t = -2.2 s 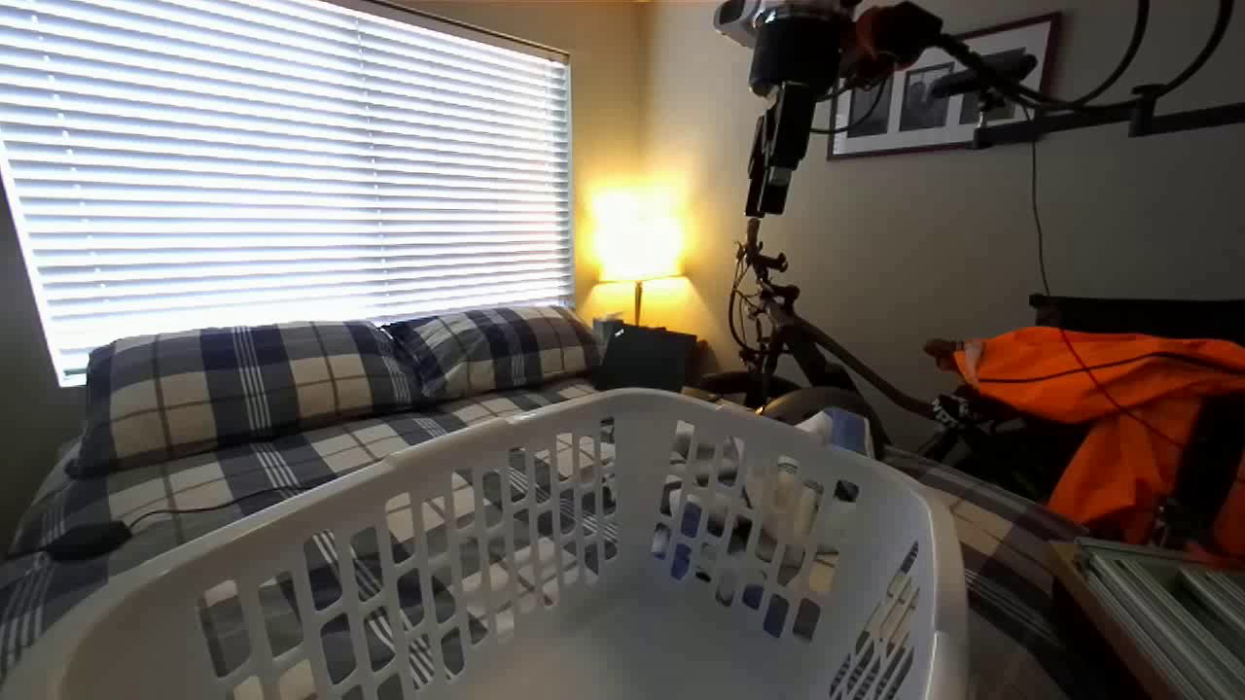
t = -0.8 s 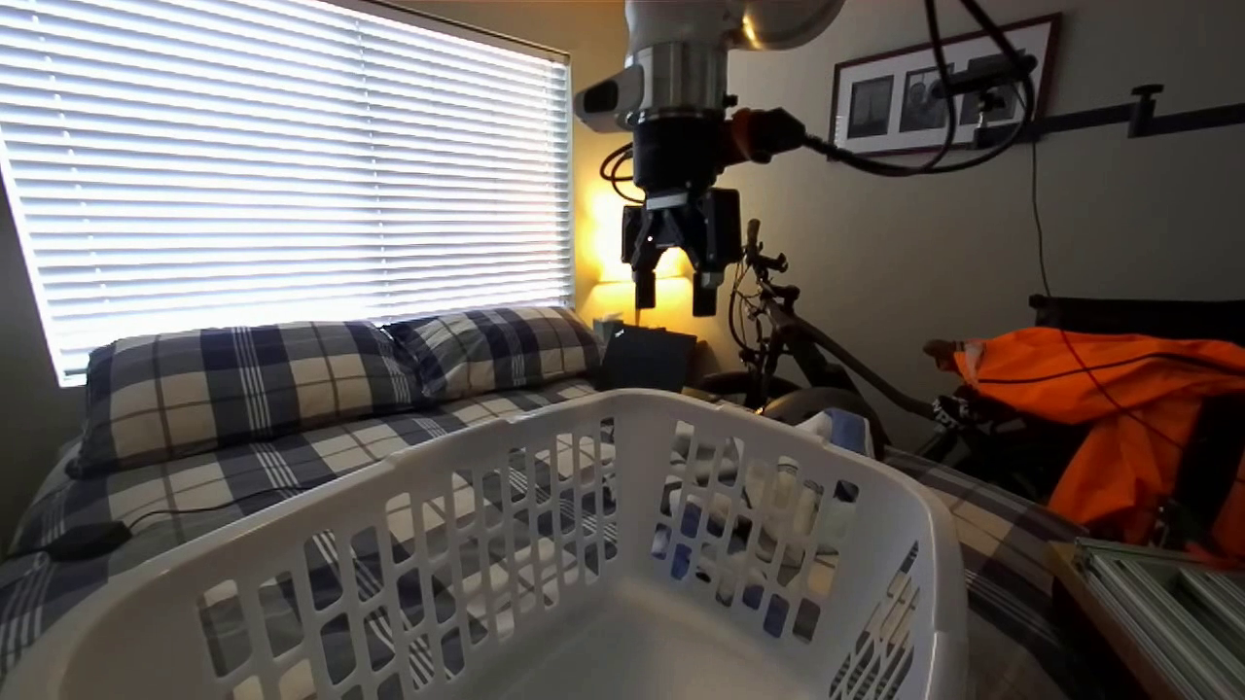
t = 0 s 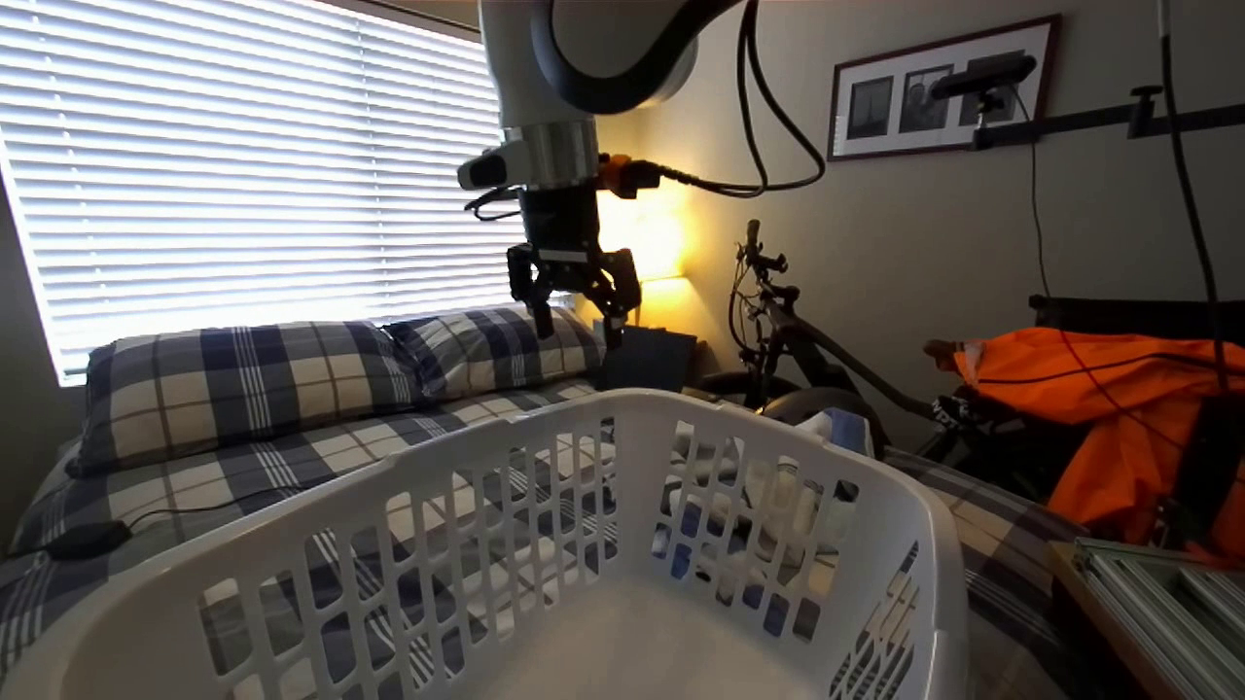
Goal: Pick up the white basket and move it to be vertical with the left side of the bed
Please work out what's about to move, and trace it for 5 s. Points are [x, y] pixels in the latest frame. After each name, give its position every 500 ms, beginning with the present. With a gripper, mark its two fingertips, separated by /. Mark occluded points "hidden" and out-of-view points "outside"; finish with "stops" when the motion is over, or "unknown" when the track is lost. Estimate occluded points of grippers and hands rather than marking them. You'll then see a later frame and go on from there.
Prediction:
white plastic laundry basket: [554, 595] [554, 595] [554, 595] [554, 595] [555, 595] [558, 593] [560, 590] [539, 572] [524, 546] [523, 540] [494, 533]
gripper: [549, 336]/[612, 347] [543, 336]/[606, 347] [516, 347]/[583, 361] [463, 384]/[531, 408] [442, 426]/[505, 456] [437, 456]/[470, 471] [440, 463]/[459, 472] [490, 412]/[504, 418] [553, 360]/[560, 362] [567, 357]/[574, 358] [558, 358]/[562, 359]

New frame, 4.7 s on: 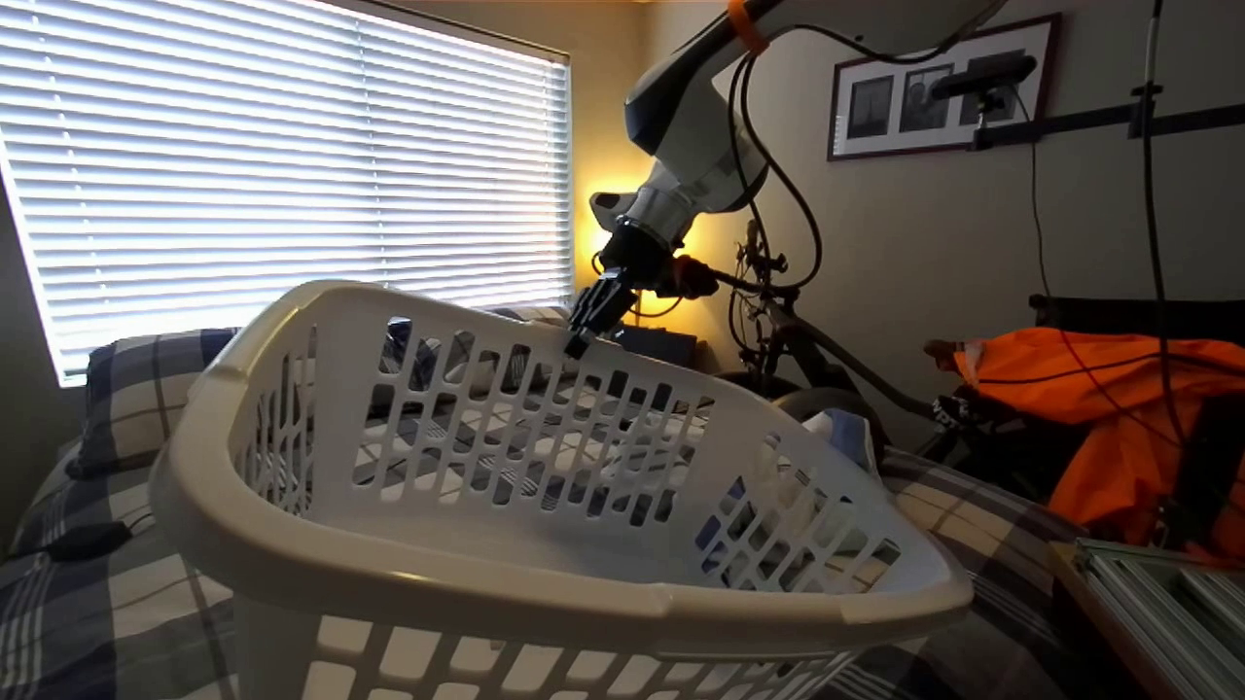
white plastic laundry basket: [523, 541] [479, 529] [434, 518] [398, 514] [396, 529] [383, 537] [349, 544] [313, 550] [325, 555] [399, 557] [472, 559]
gripper: [567, 358]/[574, 359] [553, 360]/[554, 360] [529, 362]/[523, 359] [512, 384]/[501, 379] [517, 394]/[506, 390] [516, 405]/[505, 402] [493, 410]/[479, 406] [484, 419]/[468, 416] [491, 419]/[474, 418] [516, 428]/[499, 427] [578, 413]/[563, 412]

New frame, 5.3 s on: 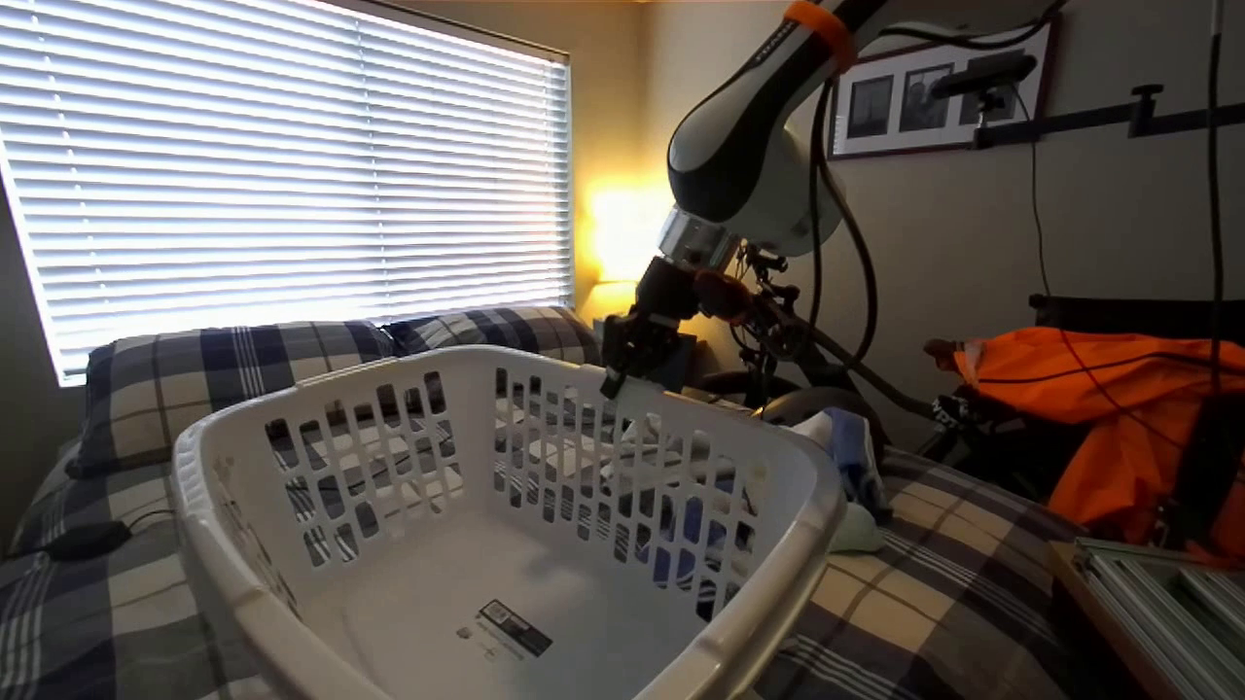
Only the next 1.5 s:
white plastic laundry basket: [512, 560] [525, 557] [539, 555] [552, 552]
gripper: [620, 398]/[607, 398] [648, 391]/[628, 389] [671, 376]/[637, 370] [757, 345]/[728, 358]

